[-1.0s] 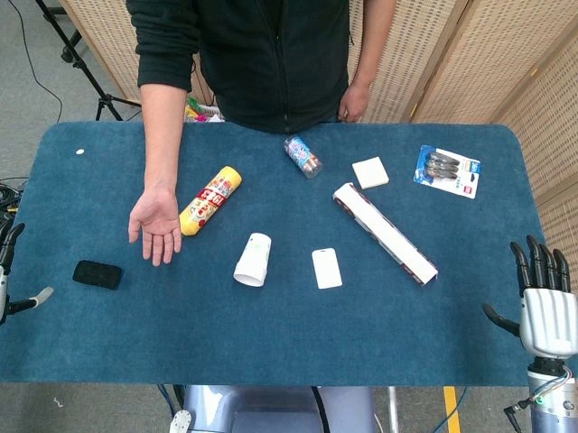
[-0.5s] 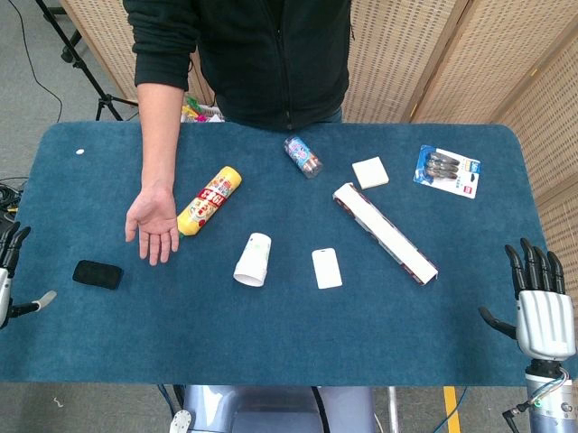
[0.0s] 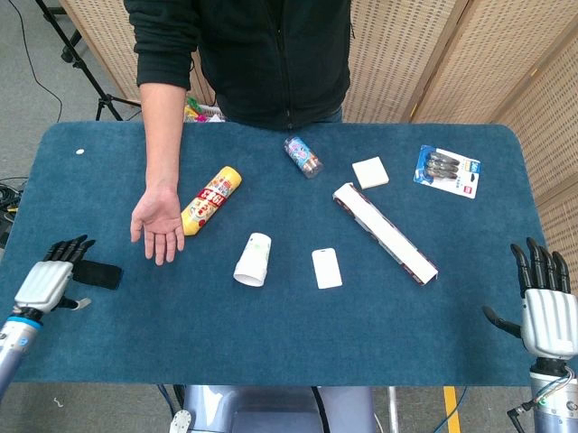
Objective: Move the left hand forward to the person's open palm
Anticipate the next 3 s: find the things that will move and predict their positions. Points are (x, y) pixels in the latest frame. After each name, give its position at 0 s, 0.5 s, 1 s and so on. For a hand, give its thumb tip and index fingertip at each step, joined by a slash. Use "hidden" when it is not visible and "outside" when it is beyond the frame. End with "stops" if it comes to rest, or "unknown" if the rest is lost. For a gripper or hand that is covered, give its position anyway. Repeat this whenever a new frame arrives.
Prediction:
black rectangular block: (98, 274) (98, 274) (92, 275) (93, 253) (117, 233) (144, 229) (146, 230)
left robot hand: (90, 300)/(94, 241) (111, 299)/(121, 259) (110, 291)/(113, 262) (114, 271)/(115, 239) (138, 250)/(137, 217) (161, 246)/(157, 199) (162, 245)/(154, 179)

